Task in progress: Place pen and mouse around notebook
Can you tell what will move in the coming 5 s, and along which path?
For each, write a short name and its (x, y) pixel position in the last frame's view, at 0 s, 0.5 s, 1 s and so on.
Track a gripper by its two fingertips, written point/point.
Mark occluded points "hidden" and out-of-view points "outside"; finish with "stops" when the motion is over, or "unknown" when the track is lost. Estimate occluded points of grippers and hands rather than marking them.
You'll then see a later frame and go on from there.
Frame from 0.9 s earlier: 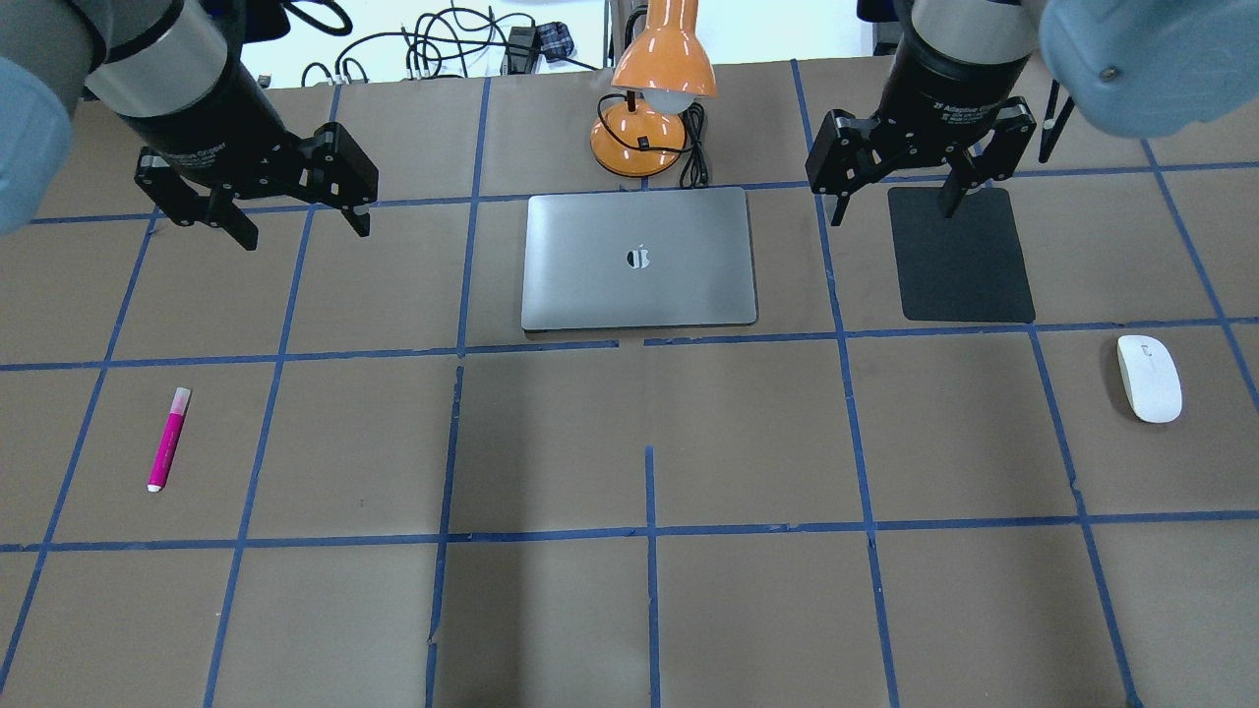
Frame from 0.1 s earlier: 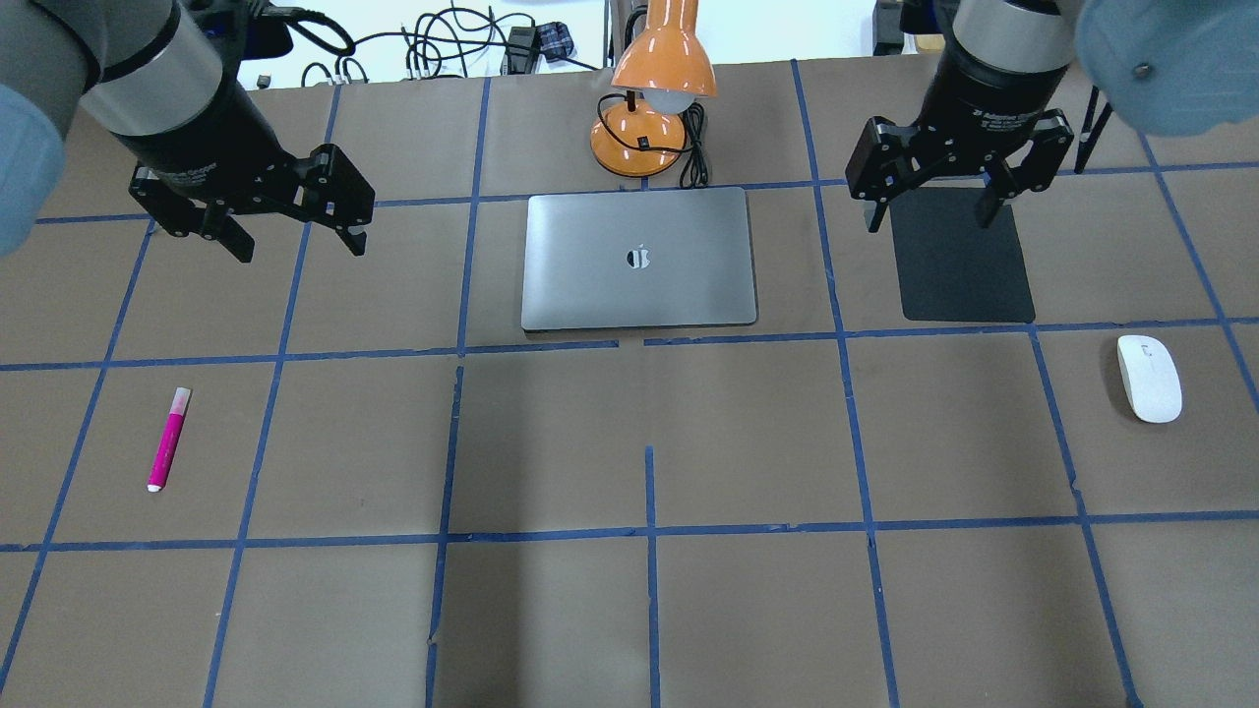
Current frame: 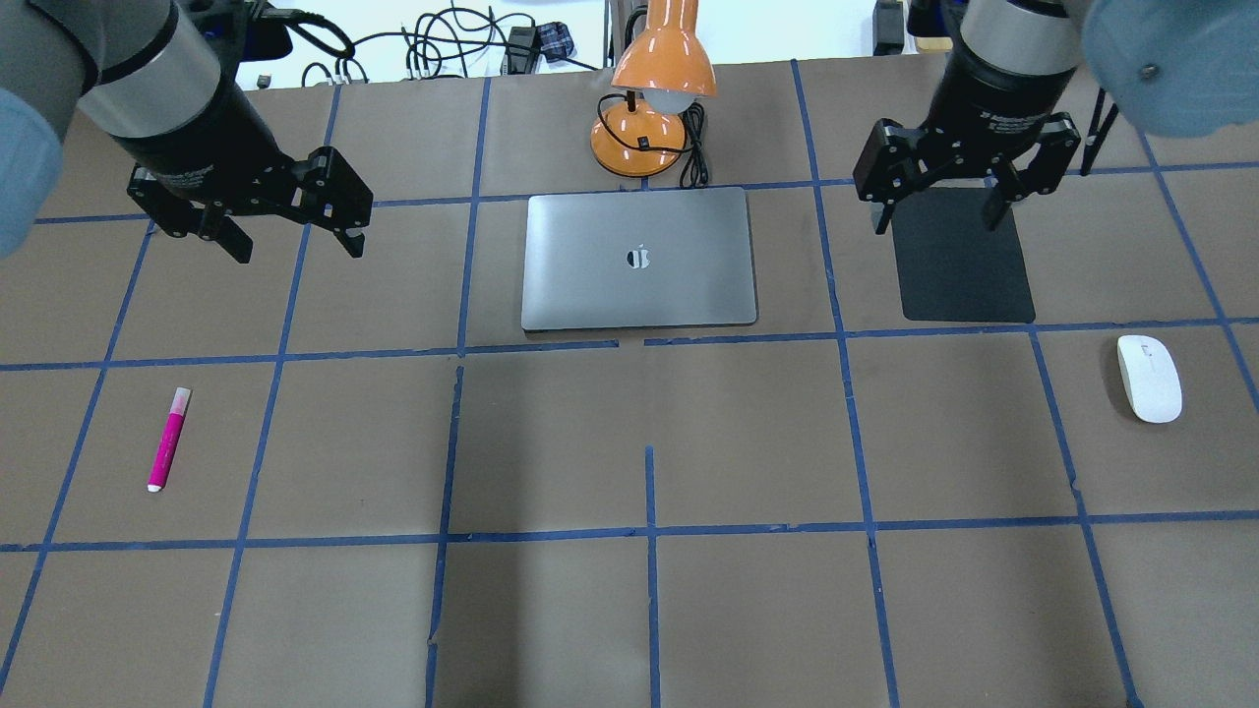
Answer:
pink marker pen: (169, 439) (169, 439) (169, 439) (169, 439) (169, 439) (169, 439) (174, 428) (182, 413) (257, 389) (400, 367) (548, 371)
white computer mouse: (1149, 378) (1149, 378) (1149, 378) (1149, 378) (1149, 378) (1149, 378) (1108, 338) (1049, 283) (992, 250) (962, 245) (959, 247)
robot's left gripper: (242, 258)/(343, 255) (113, 316)/(204, 305) (104, 406)/(177, 402) (127, 425)/(191, 431) (139, 439)/(199, 439) (150, 443)/(199, 443) (168, 442)/(181, 442) (163, 430)/(176, 426) (254, 392)/(265, 383) (408, 375)/(416, 363) (554, 370)/(558, 357)
robot's right gripper: (909, 235)/(1008, 234) (1066, 293)/(1156, 289) (1113, 339)/(1192, 336) (1111, 348)/(1182, 342) (1112, 371)/(1182, 365) (1117, 385)/(1187, 380) (1132, 377)/(1179, 372) (1067, 299)/(1116, 293) (950, 254)/(994, 250) (937, 254)/(985, 251) (935, 234)/(1004, 227)

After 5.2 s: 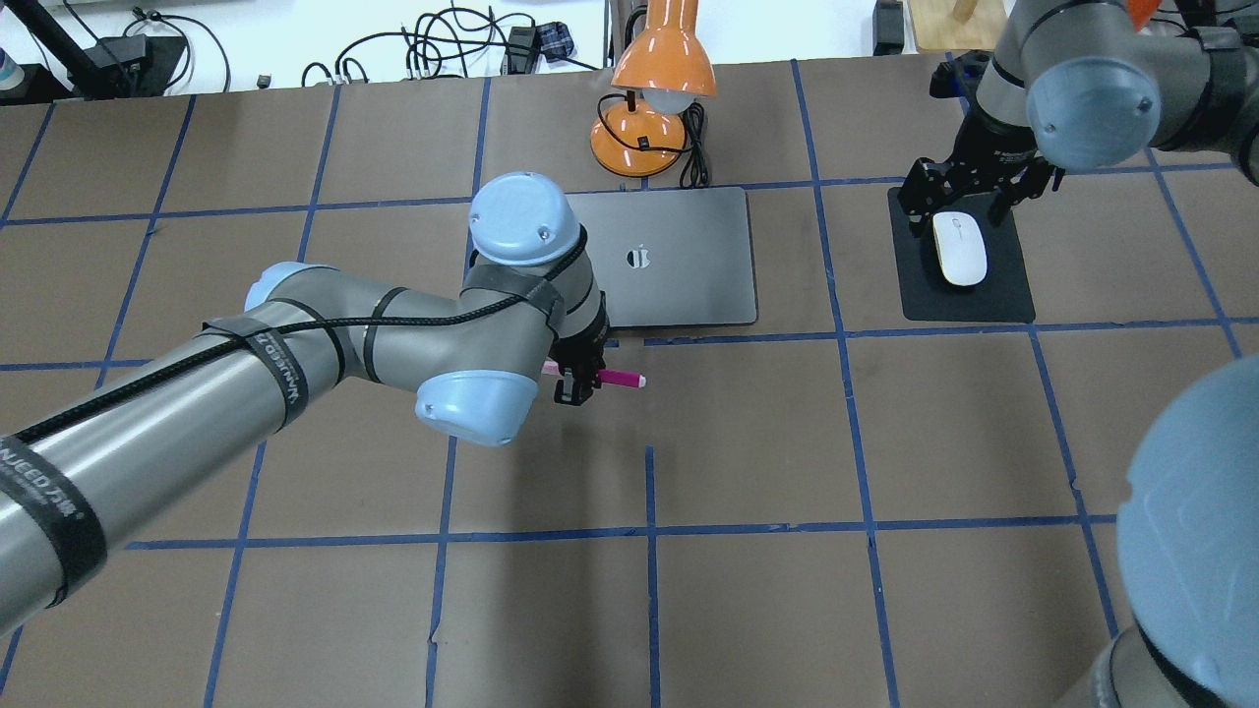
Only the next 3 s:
pink marker pen: (594, 374) (635, 414) stops
robot's left gripper: (589, 382)/(592, 369) (637, 426)/(639, 413) (640, 435)/(644, 411) (617, 419)/(636, 353) (505, 336)/(573, 282) (313, 250)/(413, 227) (295, 220)/(394, 202)
robot's right gripper: (919, 231)/(991, 222) (855, 235)/(941, 219) (846, 226)/(947, 207) stops

